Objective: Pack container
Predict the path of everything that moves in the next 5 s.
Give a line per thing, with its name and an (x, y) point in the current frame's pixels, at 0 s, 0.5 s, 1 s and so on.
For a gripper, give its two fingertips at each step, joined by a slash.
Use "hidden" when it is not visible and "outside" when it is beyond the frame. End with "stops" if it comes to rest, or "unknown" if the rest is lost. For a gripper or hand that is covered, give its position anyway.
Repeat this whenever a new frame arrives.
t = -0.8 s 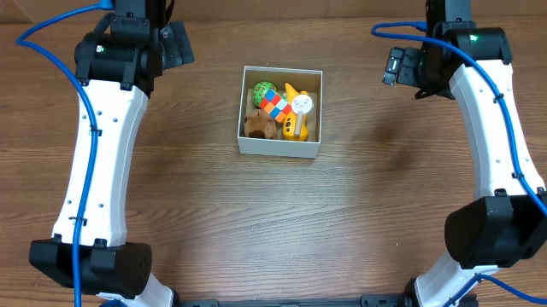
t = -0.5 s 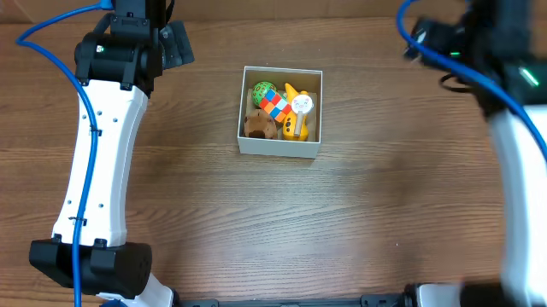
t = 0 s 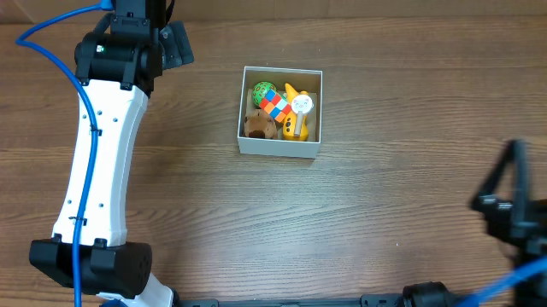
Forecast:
left gripper: (118, 44)/(162, 53) (118, 44)/(162, 53) (118, 44)/(162, 53) (118, 44)/(162, 53) (118, 44)/(162, 53) (101, 53)/(154, 60) (17, 96)/(114, 94) (84, 196)/(138, 169) (121, 176)/(171, 166) (129, 177)/(181, 173) (136, 177)/(189, 179)
right gripper: (515, 141)/(522, 141) (409, 159)/(464, 155) (398, 165)/(448, 163) (390, 169)/(438, 168) (388, 171)/(436, 170) stops

